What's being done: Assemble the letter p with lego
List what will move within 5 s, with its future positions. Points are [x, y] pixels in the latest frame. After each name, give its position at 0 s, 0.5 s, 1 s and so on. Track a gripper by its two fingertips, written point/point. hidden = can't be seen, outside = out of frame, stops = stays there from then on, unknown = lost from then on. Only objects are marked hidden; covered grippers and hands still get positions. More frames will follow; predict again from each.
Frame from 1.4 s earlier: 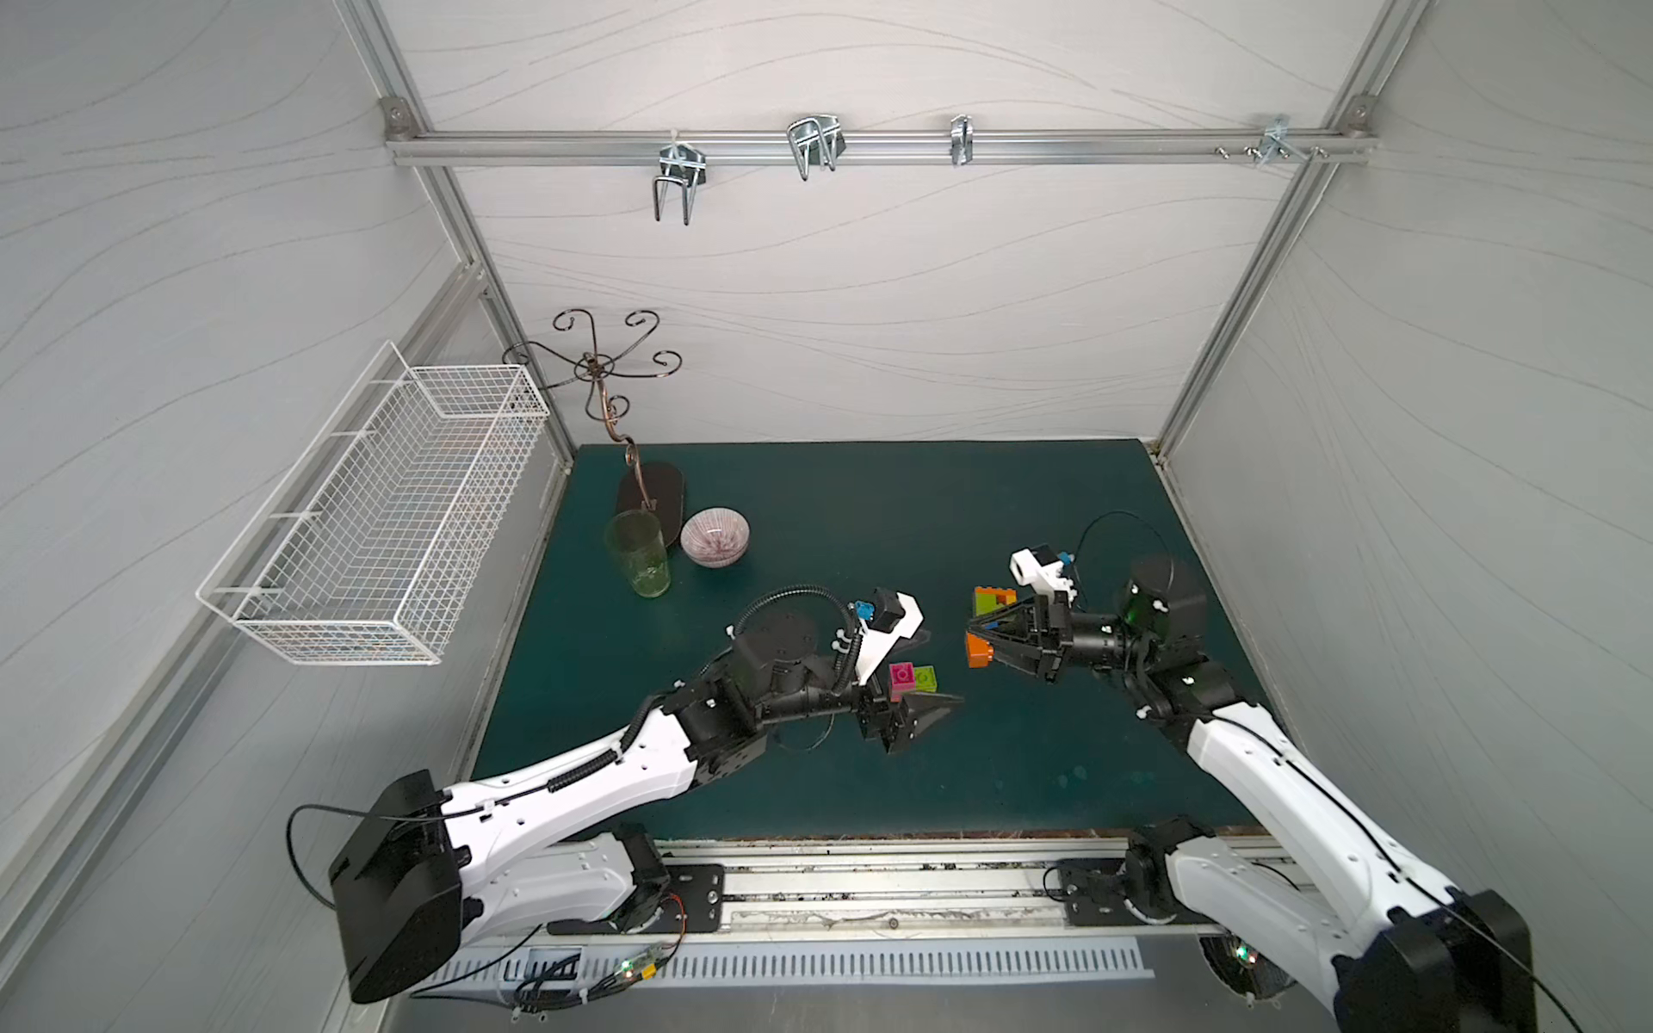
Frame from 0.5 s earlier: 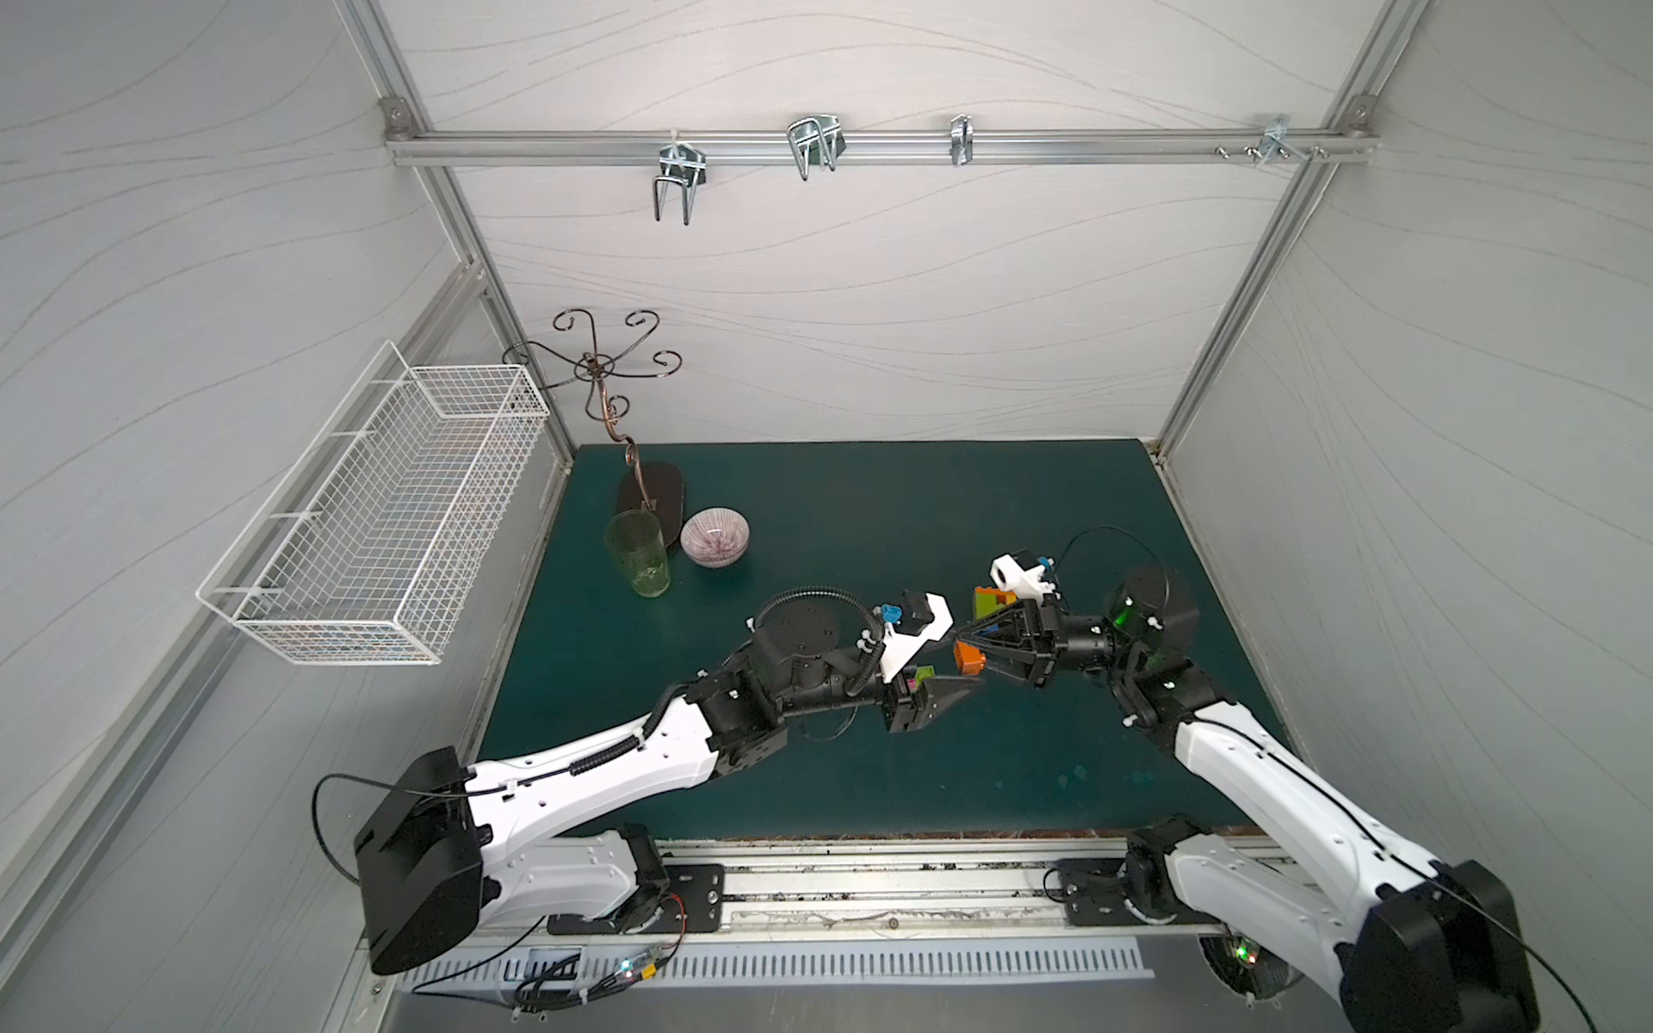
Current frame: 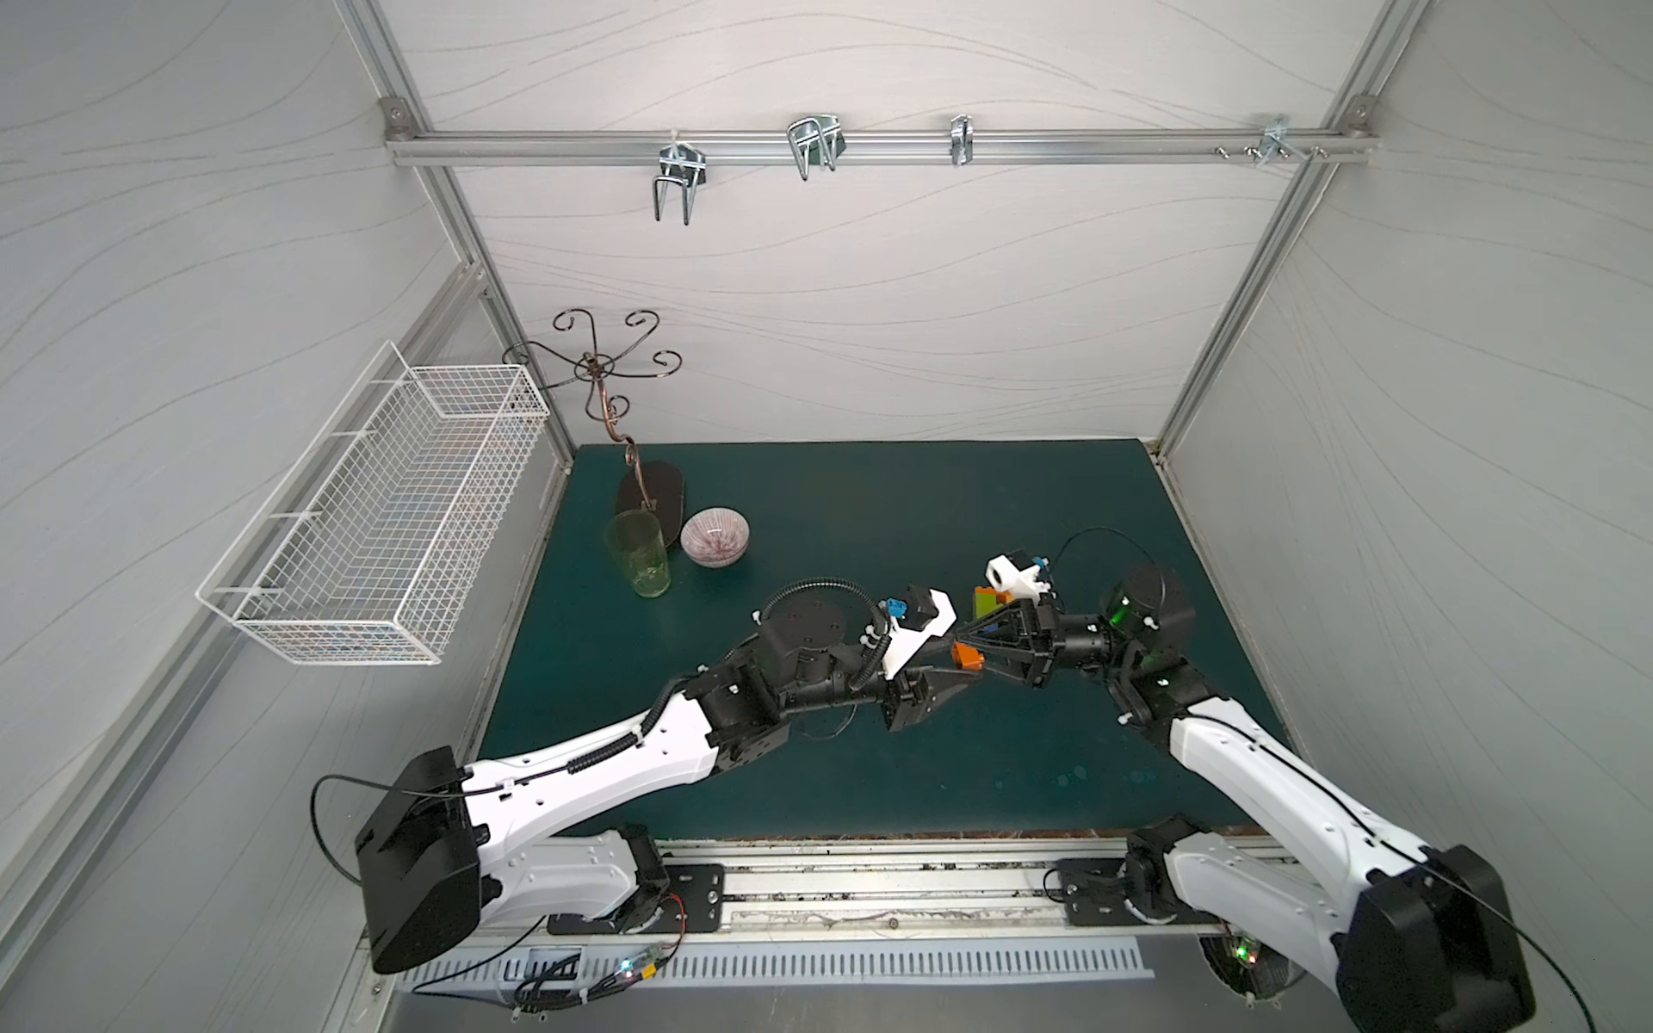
orange lego brick: [966, 656] [949, 655] [932, 654] [914, 661] hidden hidden hidden hidden hidden [899, 669] [899, 669]
left gripper: [976, 679]/[958, 659] [958, 675]/[942, 655] [941, 671]/[926, 651] [923, 677]/[907, 662] [924, 687]/[895, 683] stops
right gripper: [956, 635]/[976, 664] [977, 627]/[998, 659] [999, 619]/[1020, 654] [1028, 620]/[1049, 660] [1048, 621]/[1072, 664] stops

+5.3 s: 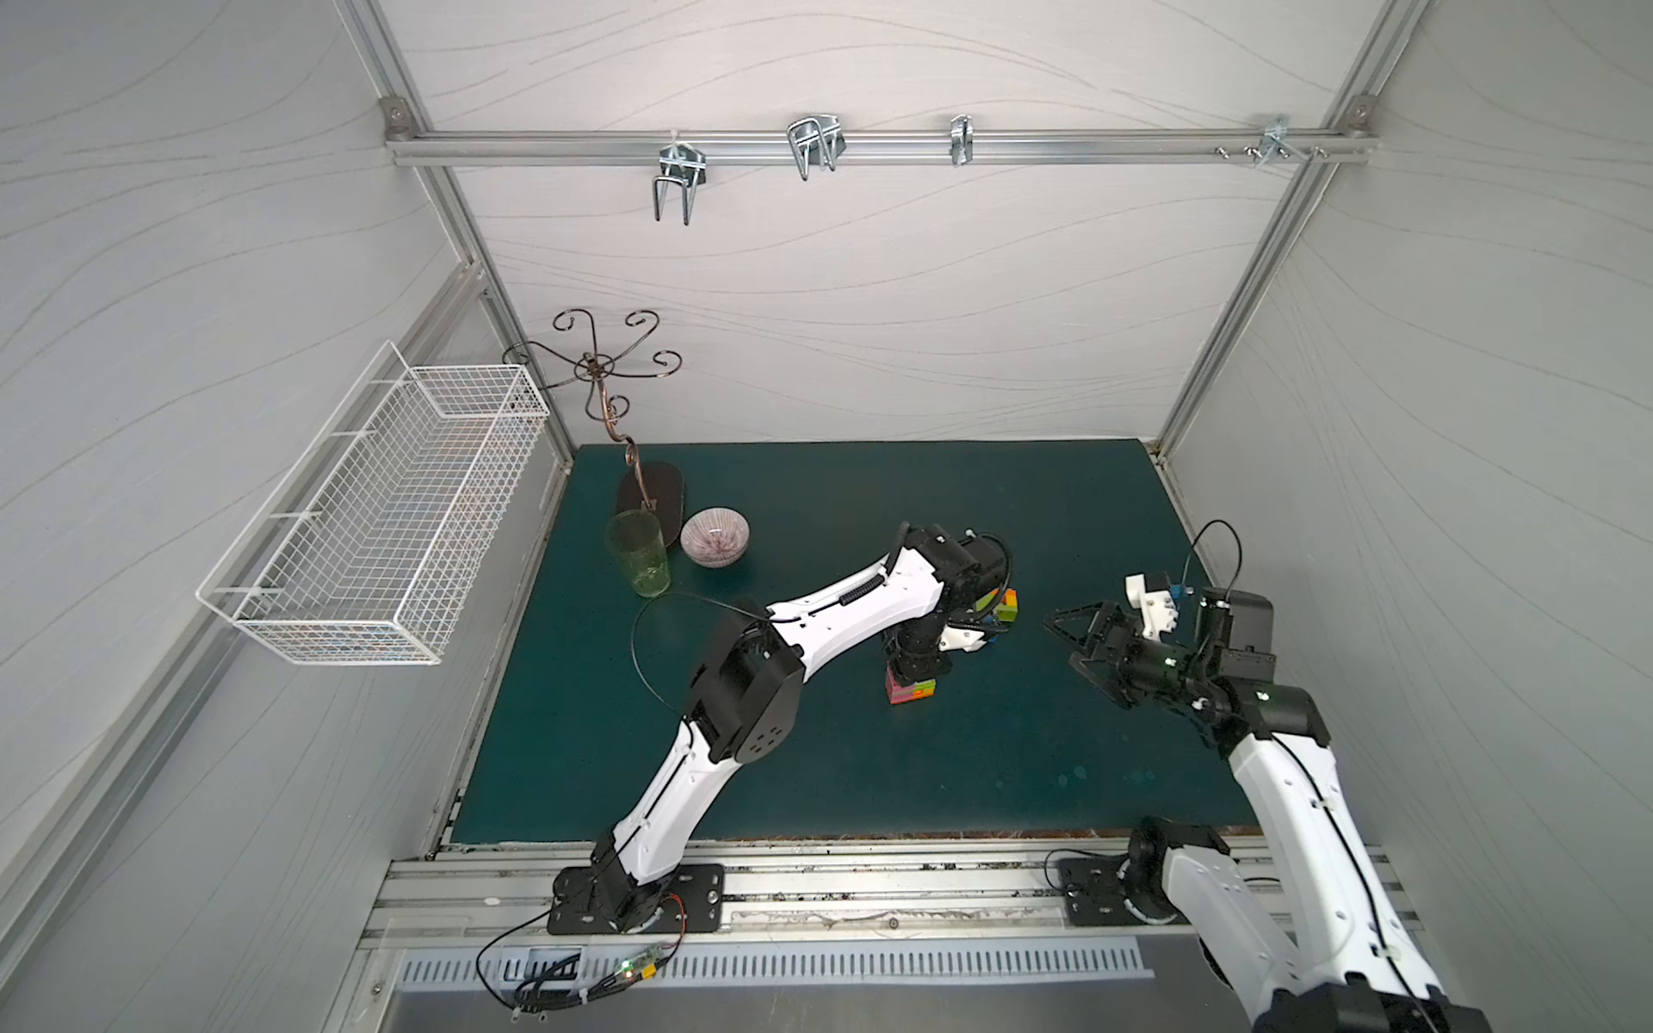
left gripper: [922, 674]/[891, 674] [924, 675]/[893, 675] [926, 676]/[895, 676] [929, 678]/[898, 679] [938, 687]/[904, 692] [884, 676]/[866, 664] [830, 666]/[829, 636] [816, 667]/[818, 633] [812, 670]/[815, 637] [808, 674]/[811, 640] [798, 675]/[800, 643]
right gripper: [1051, 617]/[1072, 661] [1051, 617]/[1072, 661] [1051, 617]/[1072, 661] [1051, 617]/[1072, 661] [1051, 617]/[1072, 661] [1003, 637]/[1021, 667] [955, 657]/[971, 673] [930, 663]/[947, 676] [910, 664]/[929, 677] [891, 666]/[912, 679] [888, 671]/[914, 683]

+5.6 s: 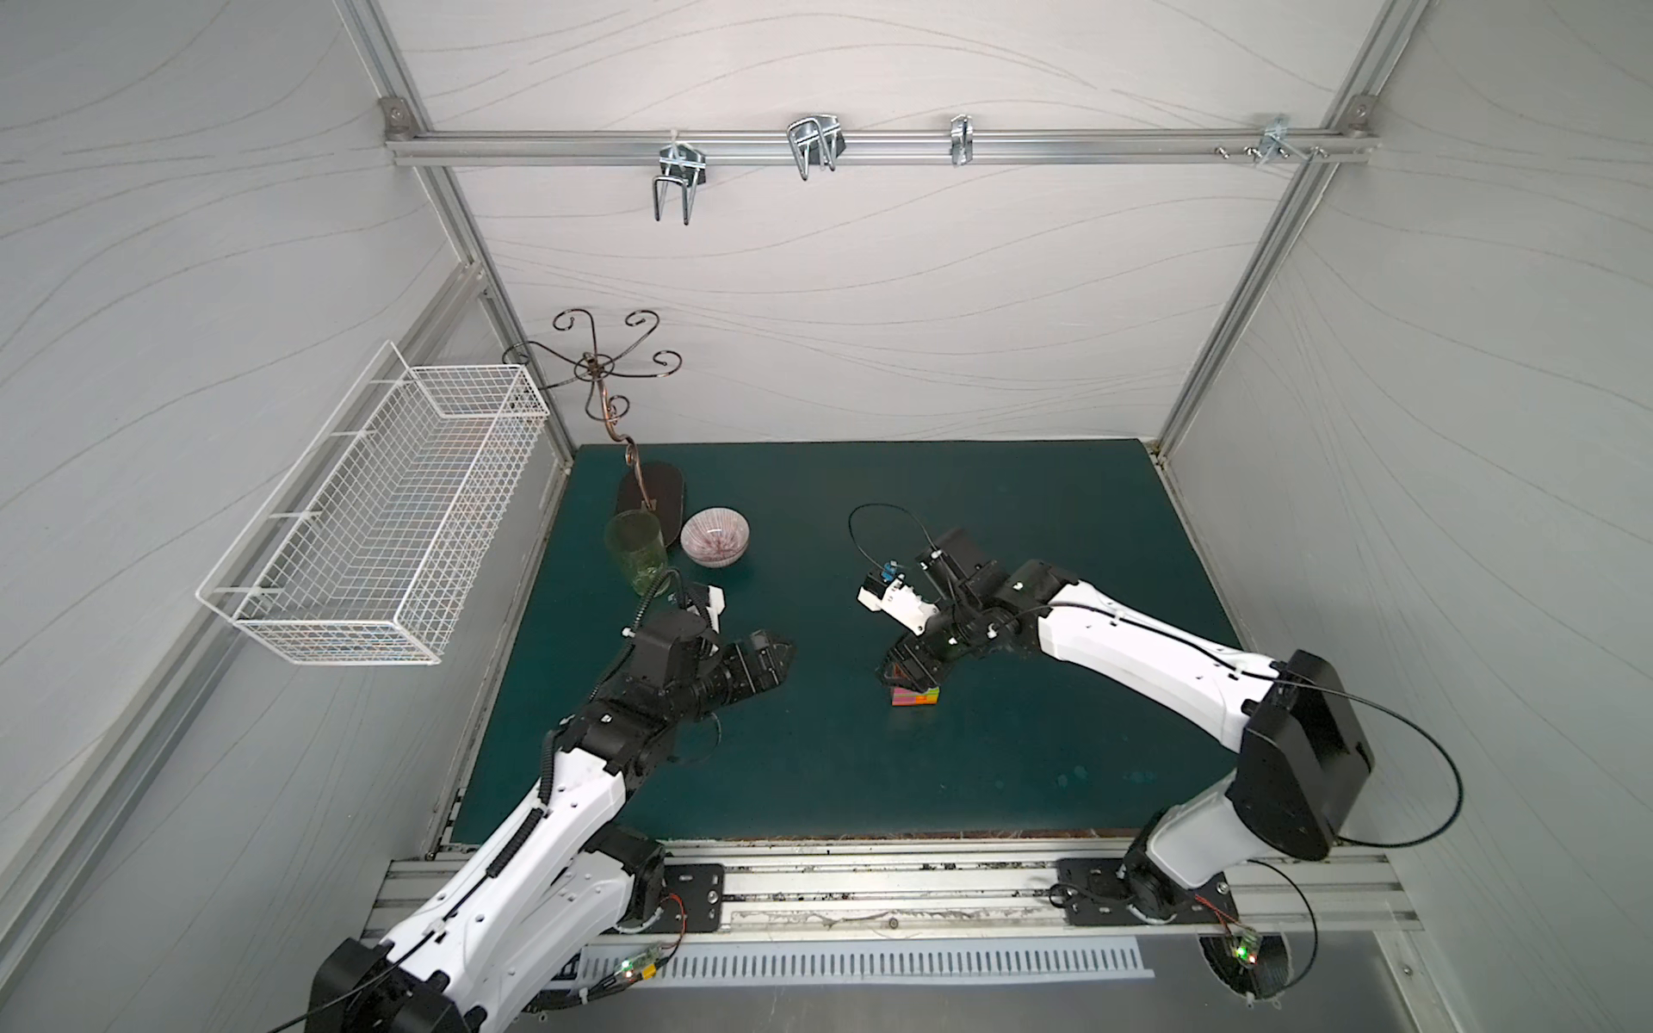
pink, green, yellow and orange lego assembly: [914, 690] [914, 690] [912, 697] [912, 699] [912, 700] [901, 697] hidden hidden [860, 609] stops
left gripper: [785, 677]/[788, 646] [788, 671]/[788, 643] [788, 671]/[790, 643] [782, 676]/[785, 646] [775, 677]/[777, 646] [754, 682]/[749, 651] [731, 692]/[731, 664] [733, 694]/[729, 666] [732, 695]/[728, 666] [714, 665]/[710, 624] [696, 643]/[679, 598]
right gripper: [883, 677]/[917, 687] [888, 684]/[925, 692] [891, 687]/[927, 700] [890, 691]/[926, 706] [886, 695]/[925, 710] [881, 682]/[914, 697] [858, 651]/[896, 661] [846, 666]/[885, 676] [848, 685]/[887, 699] [913, 644]/[947, 679] [1020, 602]/[1034, 655]

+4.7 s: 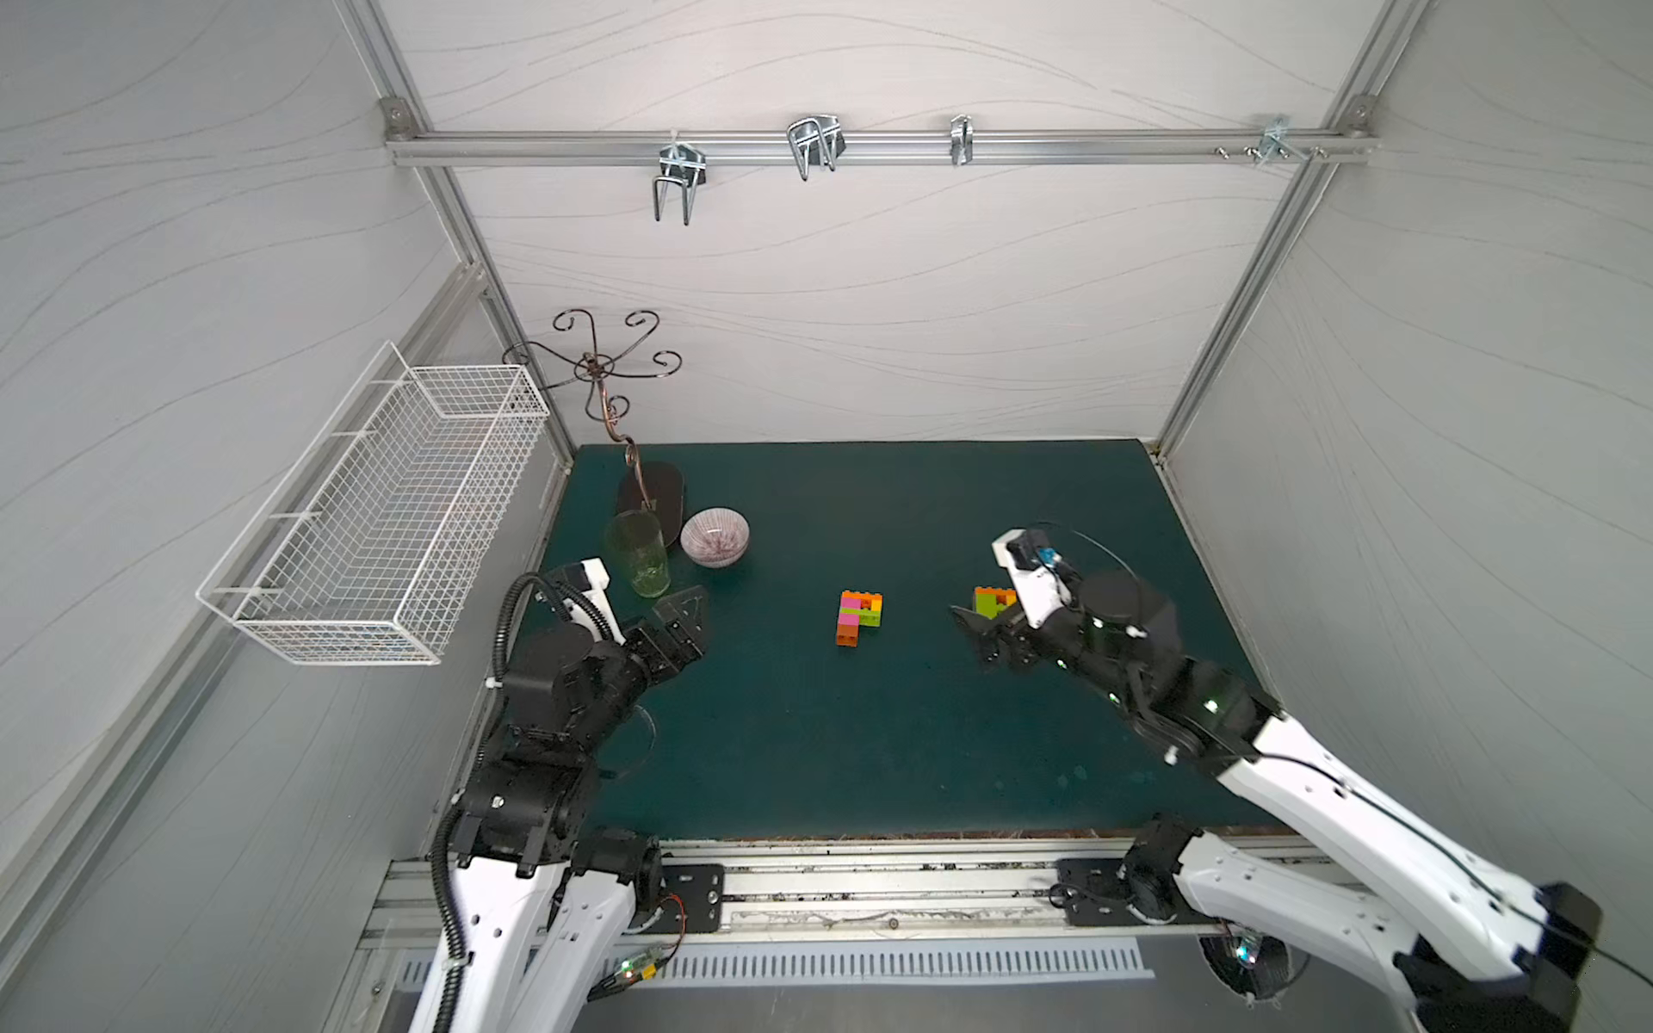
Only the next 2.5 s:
left gripper: [703, 646]/[697, 597] [692, 640]/[666, 599] [694, 662]/[677, 631] [703, 628]/[690, 602] [710, 622]/[703, 594] [713, 622]/[705, 594]
right gripper: [953, 609]/[984, 659] [1064, 597]/[1067, 653] [1083, 622]/[1075, 664] [1064, 609]/[1059, 648] [1051, 566]/[1043, 602] [1049, 578]/[1043, 615]

